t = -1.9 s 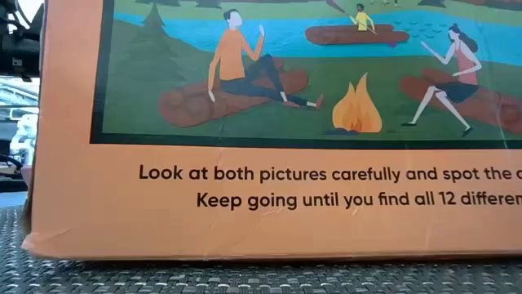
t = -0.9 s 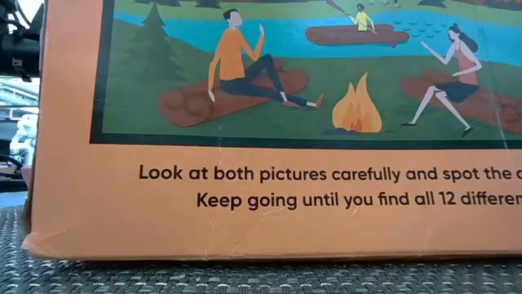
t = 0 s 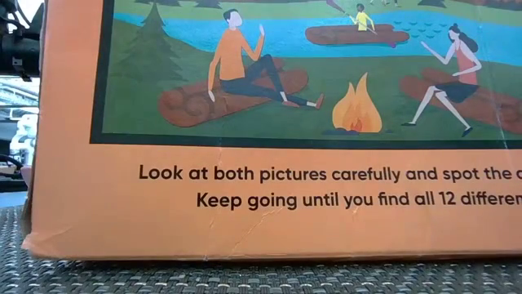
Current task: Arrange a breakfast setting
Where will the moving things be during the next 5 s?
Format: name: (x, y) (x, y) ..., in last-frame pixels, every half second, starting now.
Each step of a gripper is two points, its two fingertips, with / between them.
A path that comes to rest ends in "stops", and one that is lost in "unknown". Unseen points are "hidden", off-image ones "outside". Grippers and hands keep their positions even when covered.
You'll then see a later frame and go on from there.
robot's left gripper: (132, 66)/(132, 62) (132, 66)/(132, 62) (132, 71)/(132, 55) (132, 73)/(132, 53) (134, 71)/(127, 40) (130, 39)/outside (136, 7)/outside outside (85, 3)/outside (102, 55)/outside (152, 88)/outside

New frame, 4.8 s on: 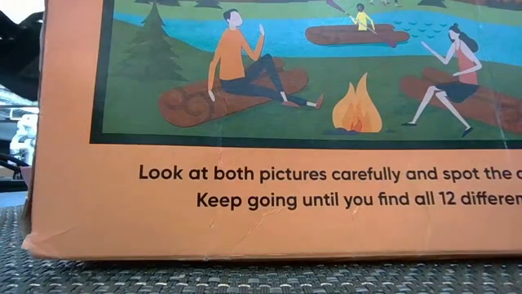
orange Cheerios cereal box: (279, 128) (286, 127) (294, 126) (291, 122) (280, 94) (281, 52) (280, 29) (279, 7) (268, 10) (256, 13) (245, 16)
robot's left gripper: (122, 77)/outside (186, 78)/outside (200, 65)/outside (199, 32)/outside outside outside outside outside outside outside outside
robot's right gripper: (393, 95)/(393, 95) (393, 95)/(393, 95) (393, 95)/(393, 95) (393, 95)/(393, 95) (393, 95)/(393, 95) (393, 95)/(393, 95) (393, 94)/(393, 95) (402, 58)/(397, 69) outside/(398, 39) outside/(384, 18) outside

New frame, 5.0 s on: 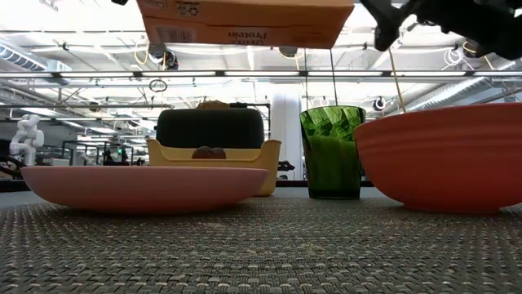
orange Cheerios cereal box: (245, 16) (245, 18) (245, 19) (247, 18) (248, 17) (250, 11) (253, 4) hidden hidden hidden hidden

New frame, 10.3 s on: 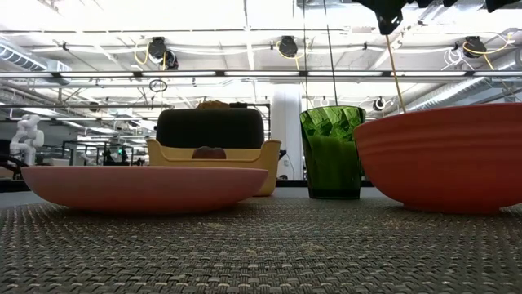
orange Cheerios cereal box: hidden hidden hidden hidden (291, 11) (280, 31) (283, 30) (285, 29) (288, 31) (291, 30) (287, 32)
robot's right gripper: outside outside outside outside/(381, 1) stops

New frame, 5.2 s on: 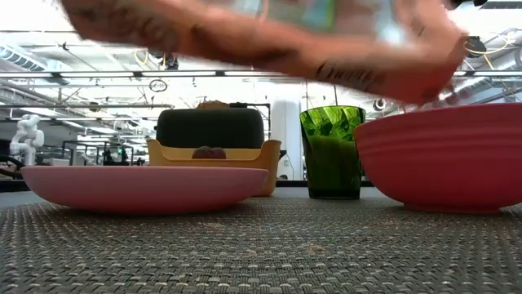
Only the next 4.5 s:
orange Cheerios cereal box: (283, 33) (265, 39) (273, 37) (268, 39) stops

